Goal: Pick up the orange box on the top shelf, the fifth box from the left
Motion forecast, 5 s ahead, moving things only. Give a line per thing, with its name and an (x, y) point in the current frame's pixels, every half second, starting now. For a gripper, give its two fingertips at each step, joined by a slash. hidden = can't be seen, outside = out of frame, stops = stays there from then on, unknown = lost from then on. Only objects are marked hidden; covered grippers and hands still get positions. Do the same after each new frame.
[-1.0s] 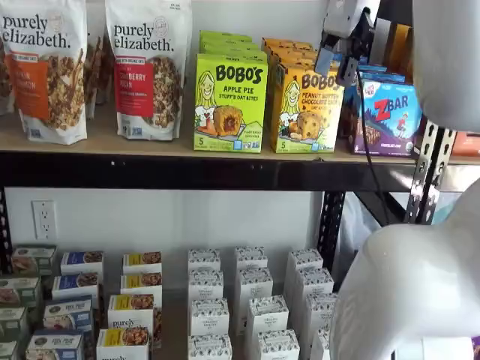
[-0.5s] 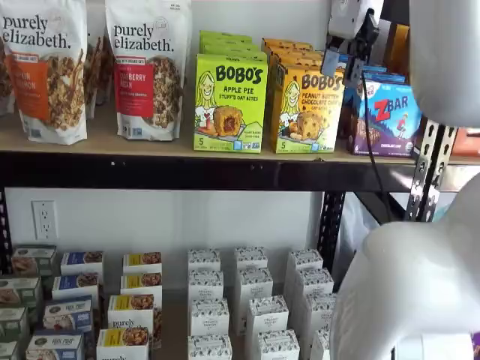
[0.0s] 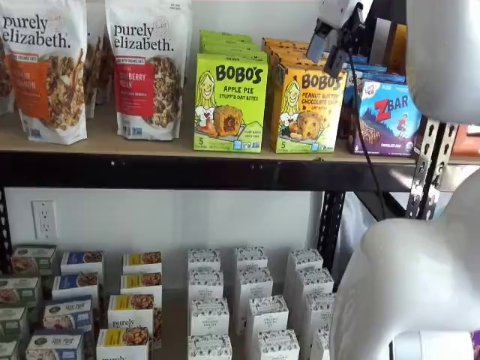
robot gripper: (312, 61)/(330, 76) (304, 46)/(317, 69) (307, 45)/(318, 69) (311, 55)/(324, 77) (309, 64)/(324, 84) (307, 68)/(320, 88) (308, 70)/(320, 90) (308, 71)/(320, 92) (310, 73)/(319, 92) (311, 76)/(318, 92) (313, 81)/(317, 92)

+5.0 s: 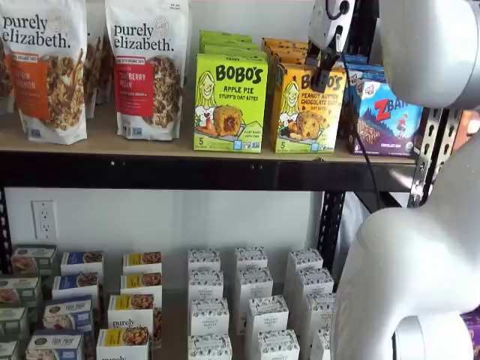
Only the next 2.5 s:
orange Bobo's peanut butter chocolate chip box: (307, 108) (307, 108) (308, 108) (310, 108) (314, 106) (324, 108)
robot gripper: (313, 81)/(317, 92) (313, 83)/(317, 91) (313, 84)/(317, 91) (315, 84)/(319, 91) (319, 80)/(324, 87) (331, 80)/(336, 88)

